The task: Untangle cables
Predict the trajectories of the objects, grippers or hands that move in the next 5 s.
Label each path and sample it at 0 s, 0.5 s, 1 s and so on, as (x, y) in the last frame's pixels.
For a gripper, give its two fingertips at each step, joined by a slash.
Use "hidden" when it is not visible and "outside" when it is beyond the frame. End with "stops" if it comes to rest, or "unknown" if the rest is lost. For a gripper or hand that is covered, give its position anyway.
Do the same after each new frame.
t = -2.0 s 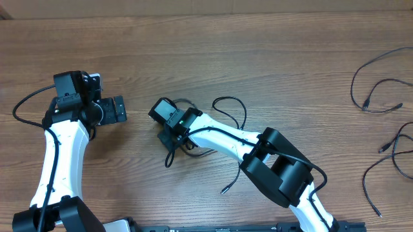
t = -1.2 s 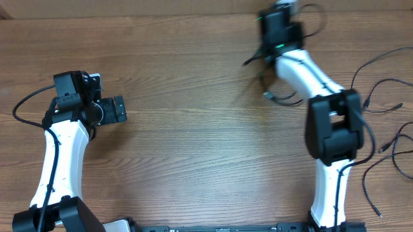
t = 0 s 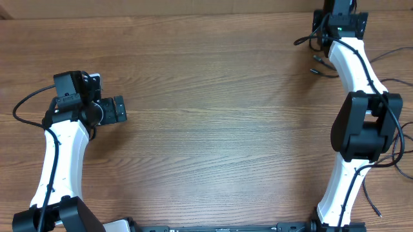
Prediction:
robot's left gripper: (91, 113)/(123, 108) (91, 113)/(123, 108) (91, 113)/(123, 108) (91, 113)/(123, 108) (91, 113)/(123, 108) (91, 112)/(122, 107) (92, 97)/(130, 97) (116, 143)/(150, 146) (116, 121)/(153, 128) (114, 126)/(151, 132) (112, 135)/(148, 136)
robot's right gripper: (327, 20)/(360, 21) (308, 34)/(344, 42) (294, 65)/(327, 77) (289, 64)/(321, 76) stops

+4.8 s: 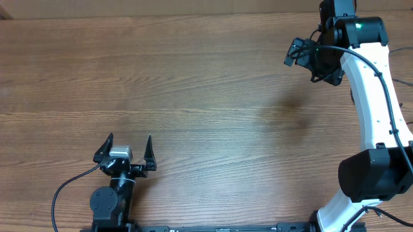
robot's right gripper: (289, 63)/(321, 76) (289, 63)/(321, 76) (289, 63)/(321, 76) (289, 63)/(321, 76) (289, 63)/(321, 76) (289, 65)/(321, 78) (295, 59)/(325, 74) (296, 86)/(325, 95) (295, 116)/(325, 119) (296, 129)/(326, 131) (298, 128)/(329, 129)

